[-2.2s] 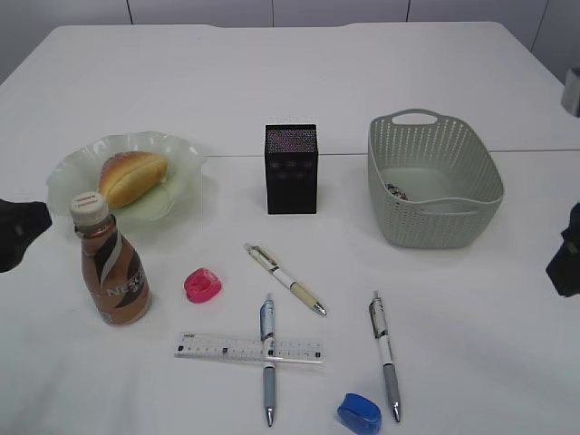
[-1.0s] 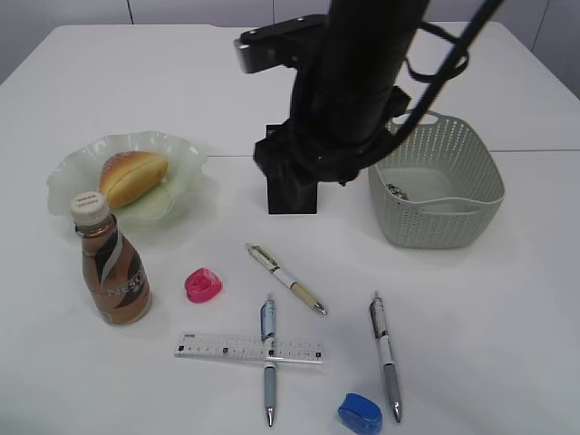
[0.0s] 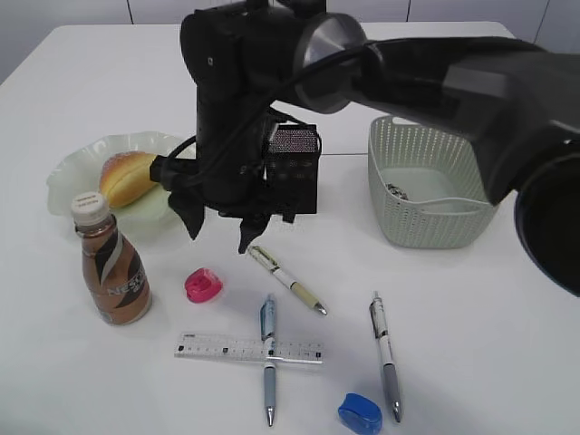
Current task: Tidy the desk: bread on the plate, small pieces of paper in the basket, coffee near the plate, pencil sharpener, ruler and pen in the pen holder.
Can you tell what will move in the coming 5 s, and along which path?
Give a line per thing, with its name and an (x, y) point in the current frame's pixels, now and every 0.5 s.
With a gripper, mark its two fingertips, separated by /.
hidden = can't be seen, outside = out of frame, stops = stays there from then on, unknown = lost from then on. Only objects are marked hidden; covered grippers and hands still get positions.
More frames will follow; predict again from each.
pink pencil sharpener: (203, 285) (203, 285) (203, 285) (202, 285) (201, 285) (205, 263) (209, 241) (227, 209) (254, 170) (279, 140) (294, 134)
robot's right gripper: (200, 231)/(241, 243) (177, 247)/(207, 271) (185, 254)/(214, 279) (190, 264)/(218, 288) (192, 272)/(218, 295) (195, 275)/(214, 291) (197, 261)/(218, 275) (218, 173)/(239, 186) (250, 141)/(270, 155) (278, 131)/(298, 144) (289, 126)/(309, 139)

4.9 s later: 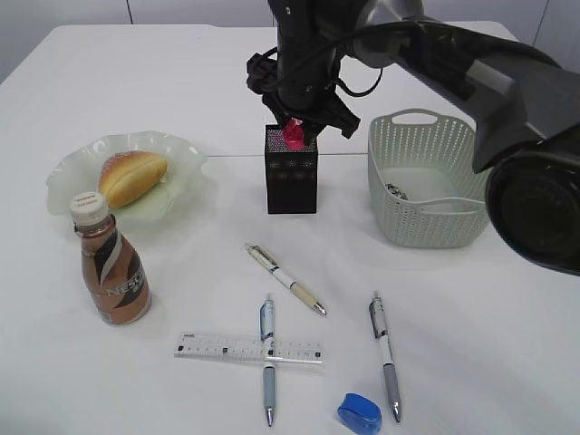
robot's right gripper: (289, 126)/(309, 139) (289, 126)/(309, 138) (288, 126)/(311, 139) (280, 127)/(308, 141) (246, 123)/(277, 136) (237, 108)/(272, 116) (276, 173)/(313, 173) (337, 304)/(376, 288) (433, 384)/(472, 355) (387, 387)/(417, 353) (359, 414)/(387, 379)

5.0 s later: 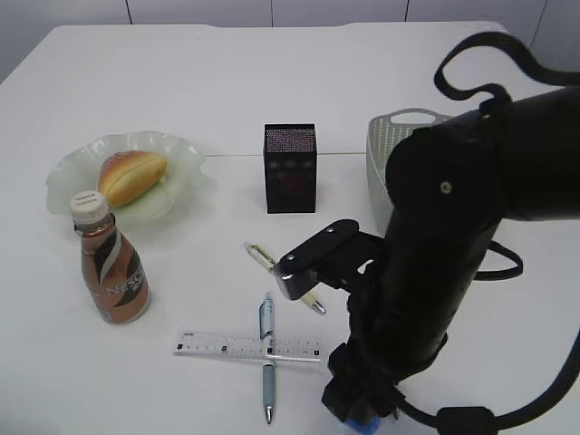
blue pencil sharpener: (359, 413) (359, 413) (359, 413) (359, 413) (359, 413) hidden (360, 396) hidden (327, 118) (305, 134) hidden
robot's right gripper: (356, 416)/(384, 381) (350, 428)/(377, 393) outside/(371, 401) outside/(370, 408) (351, 431)/(364, 414) outside/(371, 422) (321, 350)/(335, 335) (311, 163)/(328, 152) (313, 114)/(329, 108) (291, 132)/(306, 127) (282, 141)/(297, 137)

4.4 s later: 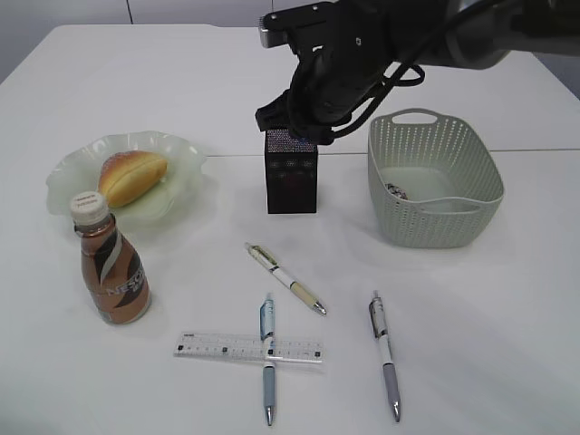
robot's right gripper: (295, 130)/(310, 125) (284, 143)/(298, 138) (282, 140)/(297, 136) (288, 135)/(304, 130) (308, 142)/(325, 137) (338, 137)/(358, 132) (299, 185)/(319, 175) (281, 327)/(290, 304) (235, 354)/(241, 316) (215, 345)/(225, 312) (230, 361)/(239, 328)

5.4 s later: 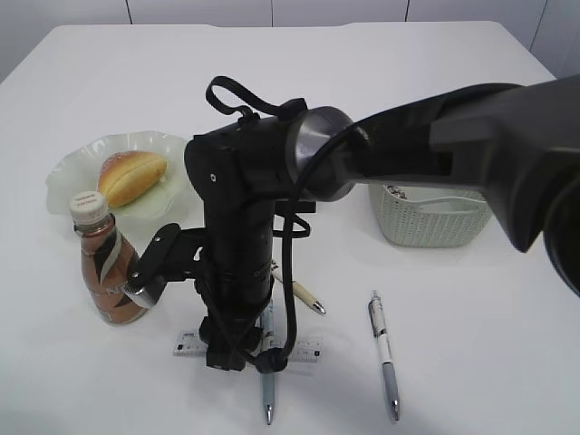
clear plastic ruler: (248, 348) (248, 348) (248, 348) (248, 348) (246, 340) (245, 332) (243, 324) (276, 207) (324, 111) (288, 83) (271, 75)
robot's right gripper: (231, 362)/(240, 330) (237, 360)/(245, 328) (236, 362)/(244, 330) (235, 362)/(244, 330) (235, 361)/(243, 329) (237, 357)/(242, 335) (232, 343)/(238, 321) (262, 216)/(273, 198) (313, 113)/(328, 105) (274, 71)/(289, 66) (262, 70)/(276, 66)

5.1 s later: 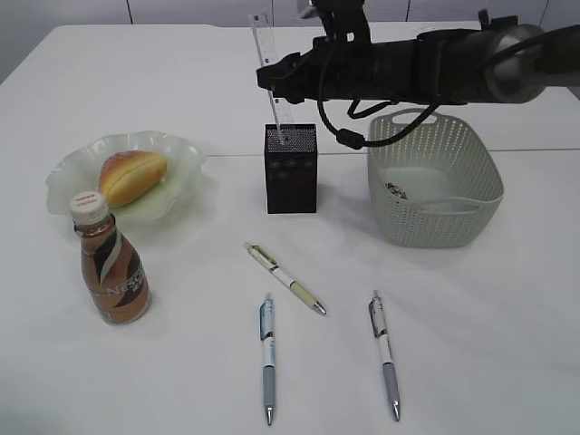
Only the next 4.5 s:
clear plastic ruler: (273, 79) (283, 89) (279, 100) (283, 152) stops
robot's right gripper: (264, 76)/(278, 72) (277, 86)/(291, 81) (275, 96)/(288, 92) (269, 112)/(288, 105) (273, 77)/(294, 75) (309, 66)/(337, 63) (370, 154)/(401, 147) (406, 275)/(443, 272) (382, 307)/(417, 306) (358, 307)/(392, 306)

